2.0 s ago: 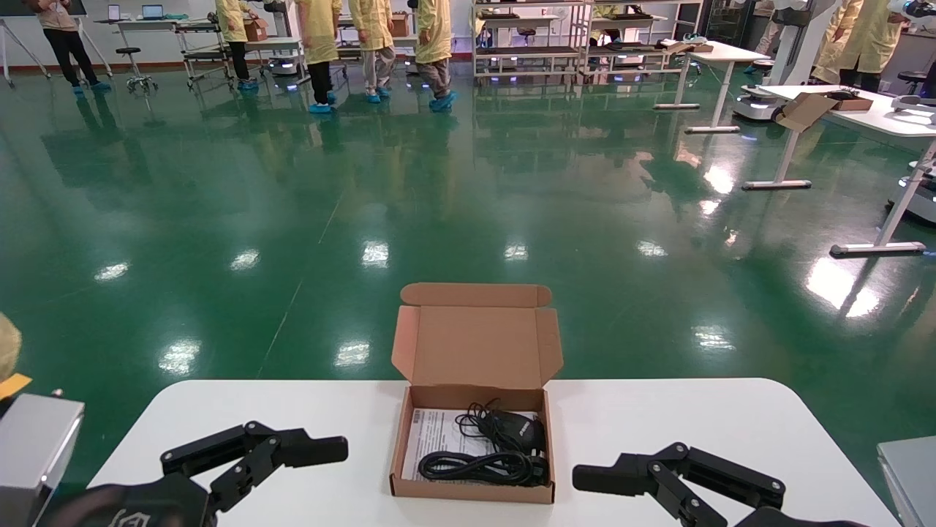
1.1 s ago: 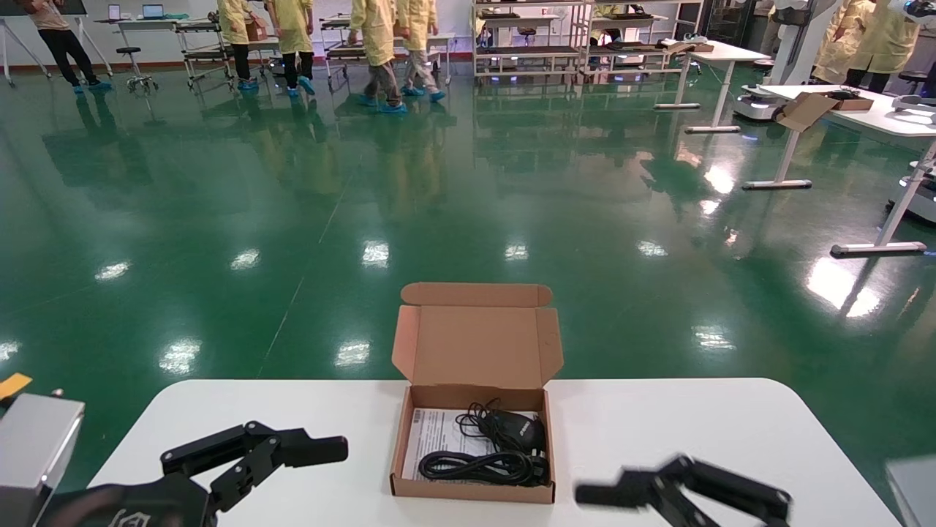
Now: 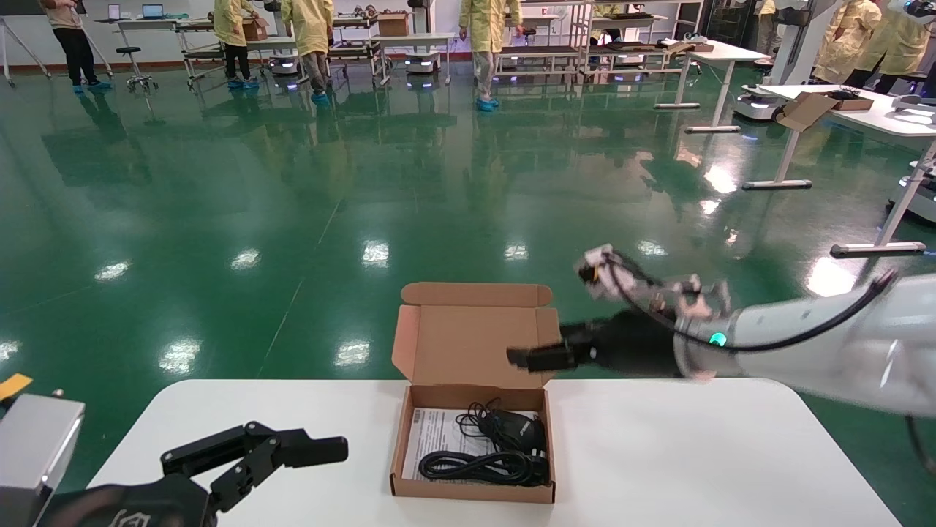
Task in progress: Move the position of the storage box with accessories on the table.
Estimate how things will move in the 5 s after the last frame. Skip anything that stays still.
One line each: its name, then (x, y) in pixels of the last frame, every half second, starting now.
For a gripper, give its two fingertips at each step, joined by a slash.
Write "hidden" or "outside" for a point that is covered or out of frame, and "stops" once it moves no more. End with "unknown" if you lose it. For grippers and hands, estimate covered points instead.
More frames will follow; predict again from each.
open cardboard box with accessories: (475, 395) (474, 395) (473, 395) (475, 395) (475, 395) (475, 395) (475, 395) (478, 396) (481, 397) (484, 393) (490, 369)
robot's right gripper: (513, 358)/(552, 337) (528, 367)/(569, 355) (560, 347)/(603, 355) (541, 398)/(585, 404) (539, 429)/(584, 435) (538, 441)/(584, 448) (538, 446)/(583, 453) (543, 444)/(580, 450) (553, 445)/(572, 448) (562, 446)/(567, 447) (565, 426)/(568, 426)

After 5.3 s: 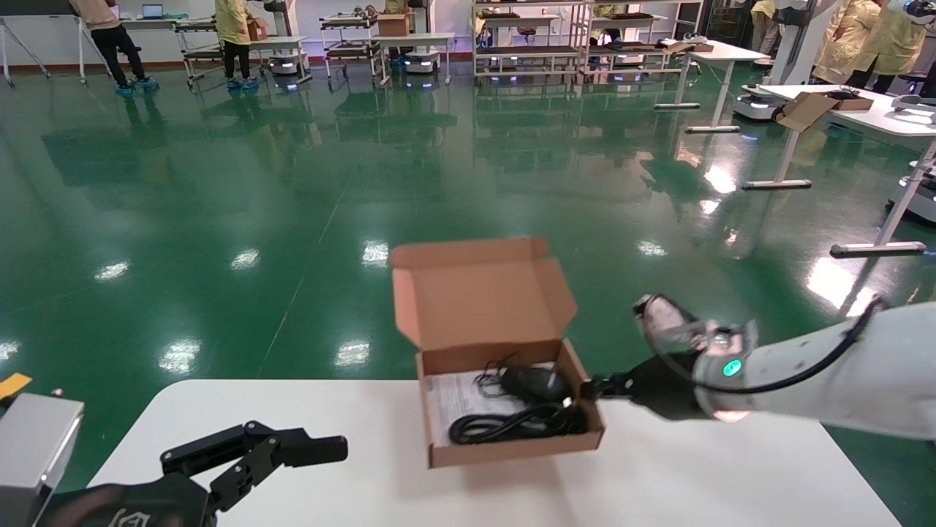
open cardboard box with accessories: (494, 354) (605, 297) (736, 332) (750, 378) (758, 390) (761, 381) (782, 388) (781, 381) (761, 371) (758, 368) (765, 389)
robot's right gripper: (590, 392)/(593, 392) (707, 349)/(710, 349) (842, 386)/(846, 387) (890, 444)/(894, 444) (875, 446)/(879, 446) (869, 444)/(872, 444) (896, 460)/(900, 460) (895, 451)/(898, 451) (860, 439)/(864, 439) (859, 436)/(862, 436) (858, 432)/(868, 433)

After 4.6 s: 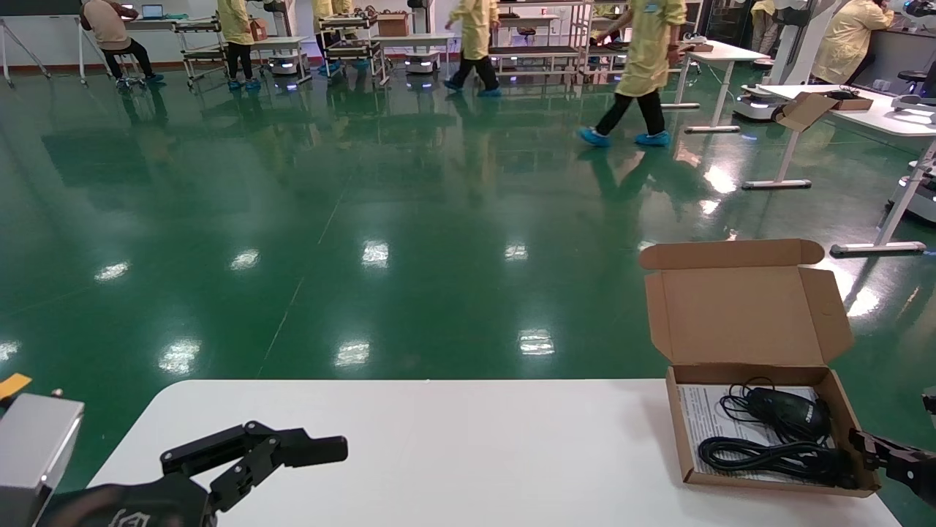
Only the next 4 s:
open cardboard box with accessories: (758, 367) (766, 394) stops
robot's right gripper: (859, 435)/(863, 436) (856, 430)/(869, 431) (816, 396)/(850, 399) (762, 353)/(805, 358) (759, 329)/(804, 336) (742, 322)/(784, 324) (696, 324)/(732, 310) (649, 368)/(677, 329) (608, 505)/(620, 410)

